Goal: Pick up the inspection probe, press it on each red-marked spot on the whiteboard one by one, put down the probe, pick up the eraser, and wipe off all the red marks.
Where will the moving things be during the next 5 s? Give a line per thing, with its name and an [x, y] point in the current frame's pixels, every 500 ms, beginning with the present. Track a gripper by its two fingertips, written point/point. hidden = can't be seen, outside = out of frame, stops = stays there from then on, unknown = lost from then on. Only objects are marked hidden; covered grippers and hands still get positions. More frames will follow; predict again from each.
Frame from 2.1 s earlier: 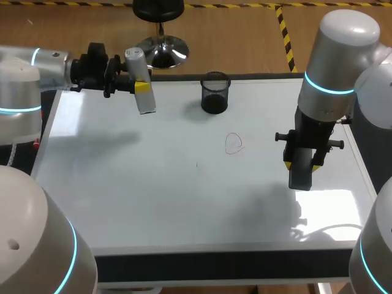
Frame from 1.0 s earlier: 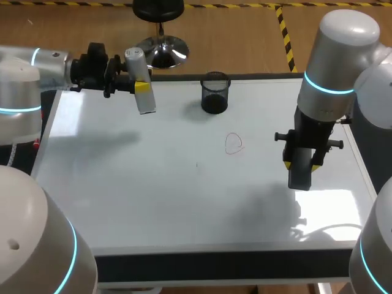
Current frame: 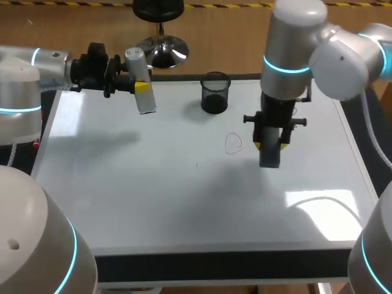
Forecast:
dark gray eraser: [270, 146] [254, 136] [239, 131] [227, 130] [217, 133] [212, 135] [218, 137] [231, 137] [245, 143] [239, 143] [221, 140]
robot's right gripper: [261, 149]/[277, 150] [246, 139]/[262, 139] [230, 132]/[247, 132] [218, 131]/[233, 132] [207, 135]/[221, 135] [203, 139]/[217, 139] [208, 142]/[223, 143] [222, 140]/[237, 143] [238, 145]/[253, 148] [228, 147]/[244, 148] [207, 143]/[222, 142]

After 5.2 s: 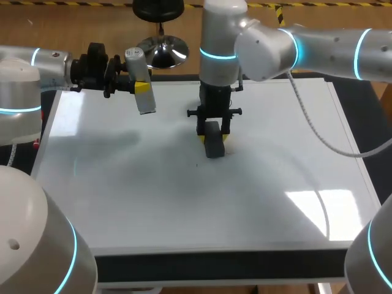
dark gray eraser: [214, 139] [226, 141] [238, 143] [251, 146] [267, 149] [284, 155] [302, 161] [318, 162] [322, 160] [321, 157] [319, 156]
robot's right gripper: [204, 144]/[219, 143] [213, 141]/[228, 142] [225, 143]/[240, 145] [242, 150]/[257, 152] [257, 152]/[273, 153] [273, 158]/[290, 160] [292, 166]/[309, 167] [307, 167]/[325, 167] [311, 164]/[328, 164] [312, 160]/[328, 160] [309, 159]/[325, 159]

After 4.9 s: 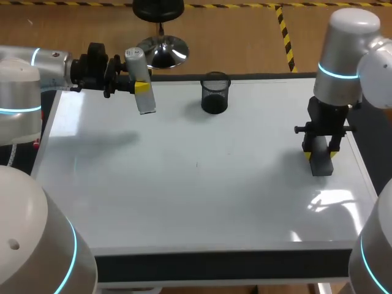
silver inspection probe: [141, 81] [141, 81] [141, 81] [141, 81] [141, 81] [141, 81] [141, 81] [149, 80] [164, 72] [184, 63] [204, 52]
robot's left gripper: [152, 71]/[149, 83] [152, 71]/[149, 83] [152, 71]/[149, 83] [152, 71]/[149, 83] [152, 71]/[149, 83] [152, 71]/[149, 83] [152, 71]/[149, 83] [160, 71]/[158, 83] [175, 63]/[173, 76] [196, 55]/[193, 67] [217, 43]/[214, 55]
robot's right gripper: [309, 159]/[325, 159] [307, 162]/[324, 161] [301, 161]/[328, 161] [300, 149]/[331, 149] [299, 139]/[332, 137] [302, 139]/[335, 138] stops

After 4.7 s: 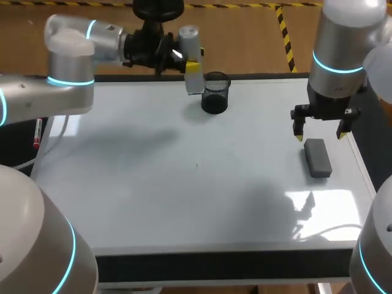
silver inspection probe: [192, 60] [212, 47] [217, 43] [214, 47] [216, 52] [217, 55] [215, 61] [214, 67] [214, 74] [213, 78] [213, 79]
robot's left gripper: [205, 51]/[202, 63] [224, 39]/[221, 51] [229, 35]/[226, 47] [226, 39]/[223, 51] [228, 45]/[225, 56] [229, 48]/[226, 59] [226, 53]/[224, 63] [225, 59]/[223, 70] [225, 68]/[223, 78] [223, 72]/[222, 82] [224, 74]/[222, 83]

